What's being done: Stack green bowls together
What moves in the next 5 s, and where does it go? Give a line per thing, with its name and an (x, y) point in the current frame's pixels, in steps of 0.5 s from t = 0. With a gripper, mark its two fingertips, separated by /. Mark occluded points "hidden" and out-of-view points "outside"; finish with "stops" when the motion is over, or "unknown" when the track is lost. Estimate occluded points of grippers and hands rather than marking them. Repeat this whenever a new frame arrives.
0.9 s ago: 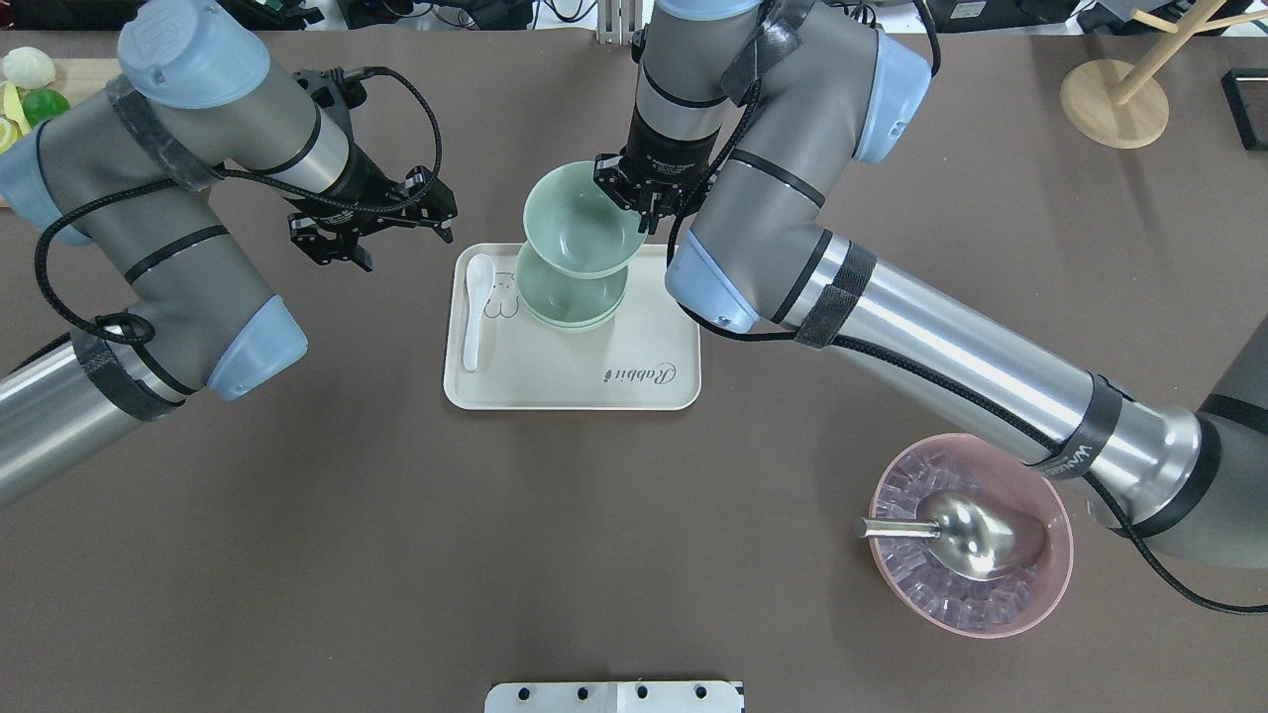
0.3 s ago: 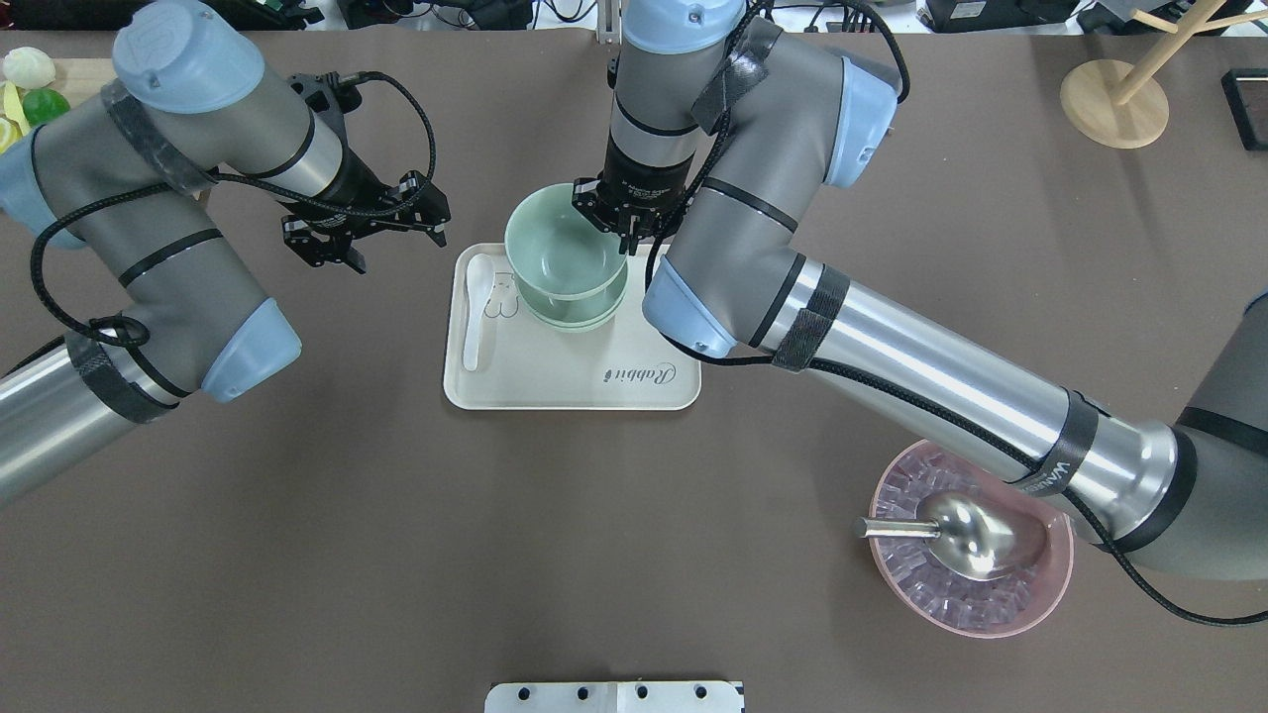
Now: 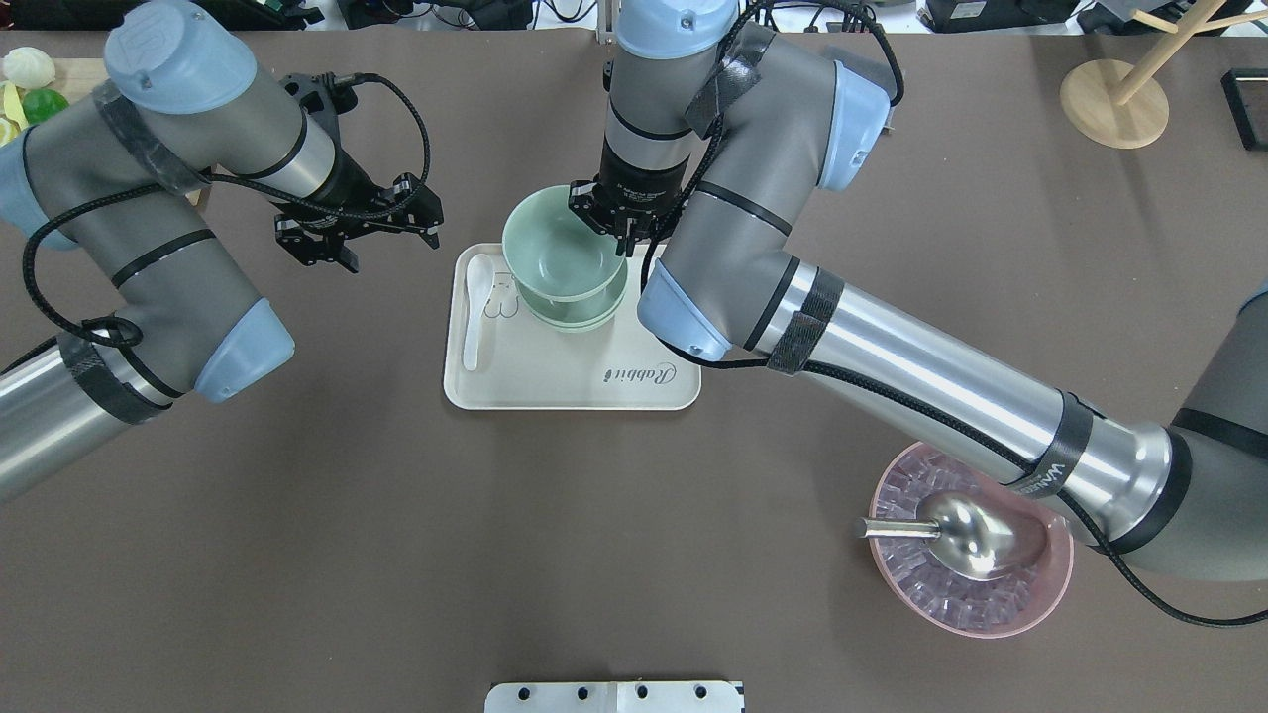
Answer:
green bowl: (563, 244) (563, 240) (564, 241) (563, 255) (566, 257) (570, 259) stops
robot's left gripper: (359, 264)/(432, 242) (294, 269)/(369, 254) (277, 271)/(352, 257) stops

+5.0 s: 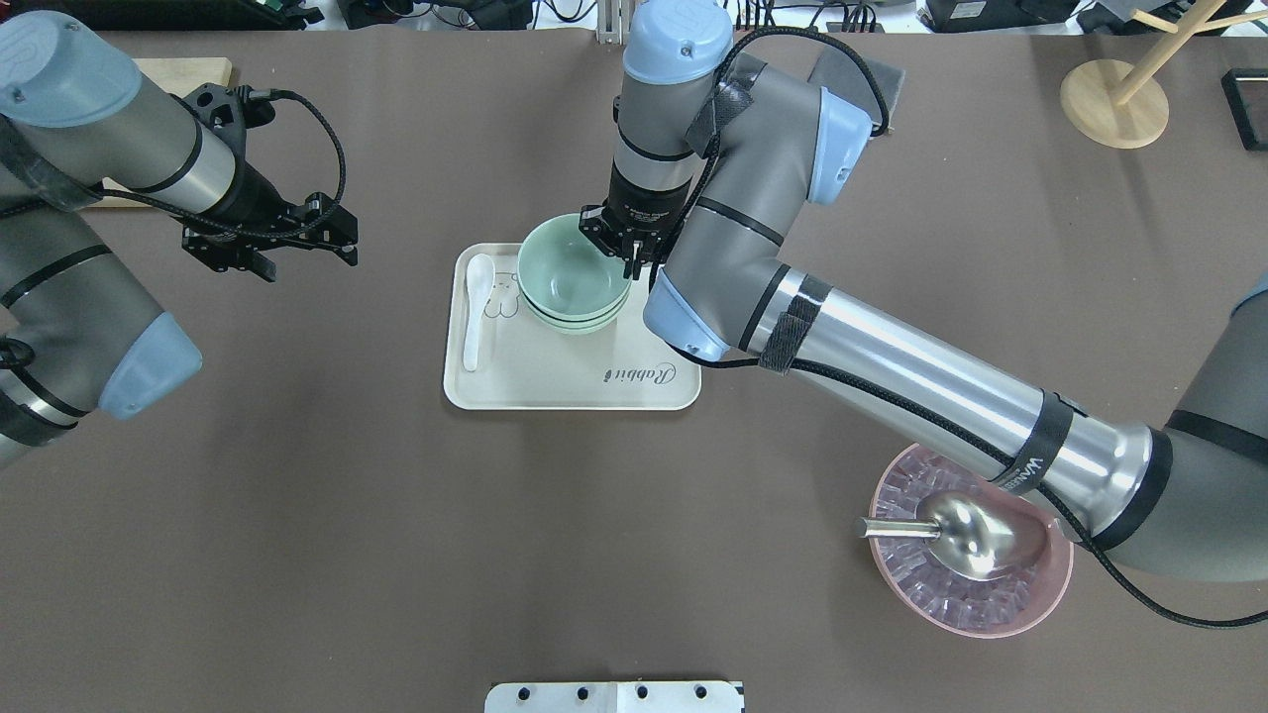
robot's left gripper: (277, 272)/(352, 258) (277, 273)/(352, 259) (277, 274)/(352, 260) (277, 274)/(352, 260) (276, 271)/(351, 257) (206, 227)/(289, 214) outside/(8, 190) outside outside outside outside
robot's right gripper: (630, 276)/(633, 277) (628, 276)/(632, 277) (626, 276)/(629, 276) (623, 274)/(627, 274) (600, 251)/(651, 260) (668, 223)/(743, 241) (861, 219)/(939, 226) (1140, 209)/(1217, 200) outside outside outside

